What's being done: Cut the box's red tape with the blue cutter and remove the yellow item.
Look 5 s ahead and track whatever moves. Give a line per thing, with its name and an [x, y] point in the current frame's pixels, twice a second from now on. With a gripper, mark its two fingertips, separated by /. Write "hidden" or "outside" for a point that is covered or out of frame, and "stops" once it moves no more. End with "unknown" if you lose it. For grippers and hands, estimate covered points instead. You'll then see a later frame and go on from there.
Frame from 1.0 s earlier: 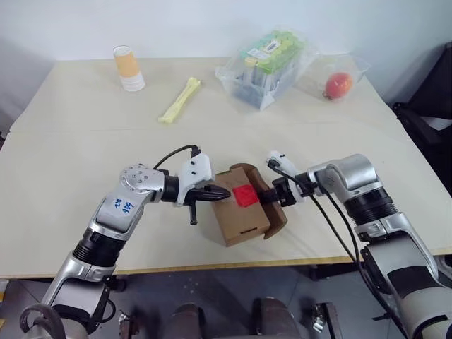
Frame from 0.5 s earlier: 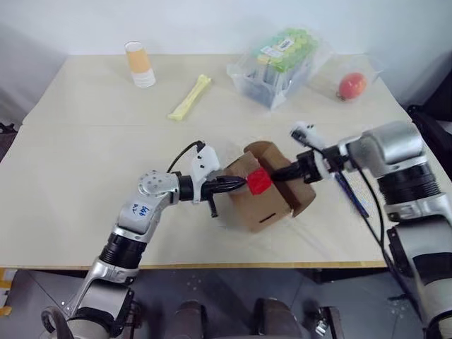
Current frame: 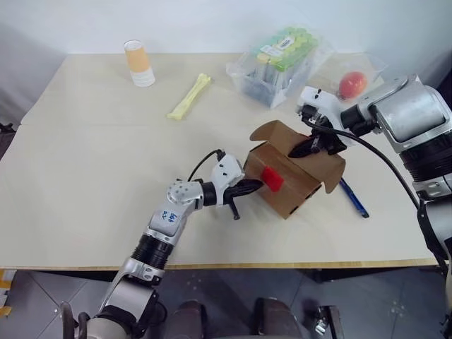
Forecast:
cardboard box with red tape: [292, 169] [284, 177] [282, 178] [303, 183] [308, 192] [303, 189] [308, 186] [319, 185] [321, 184] [324, 185] [328, 191]
yellow and white plush toy: hidden hidden hidden [278, 205] [282, 211] [276, 205] [274, 202] [282, 202] [283, 202] [289, 191] [278, 122]
left gripper: [263, 184]/[262, 183] [247, 197]/[246, 195] [278, 184]/[276, 182] [256, 201]/[255, 198] [246, 195]/[245, 193] [242, 193]/[240, 188] [206, 185]/[198, 165] [192, 174]/[181, 149] [249, 197]/[243, 169] [294, 205]/[294, 178] [285, 131]/[276, 108]
right gripper: [288, 157]/[288, 155] [278, 161]/[278, 159] [278, 158]/[278, 155] [320, 155]/[319, 153] [329, 171]/[329, 169] [327, 174]/[329, 168] [357, 171]/[370, 147] [369, 209]/[384, 169] [368, 248]/[385, 201] [365, 254]/[392, 211] [353, 230]/[383, 189]

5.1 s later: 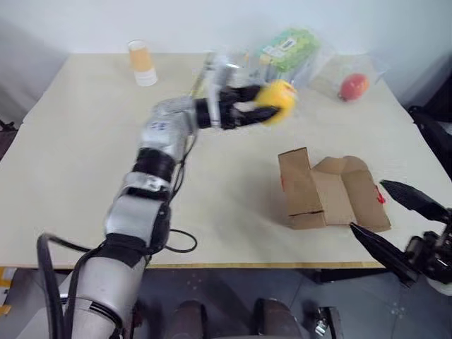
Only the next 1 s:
yellow and white plush toy: [273, 101] [138, 161] [158, 155]
left gripper: [281, 109]/[268, 87] [148, 162]/[131, 155] [141, 176]/[117, 162]
right gripper: [350, 223]/[379, 182] [294, 212]/[311, 171] [299, 219]/[311, 176]

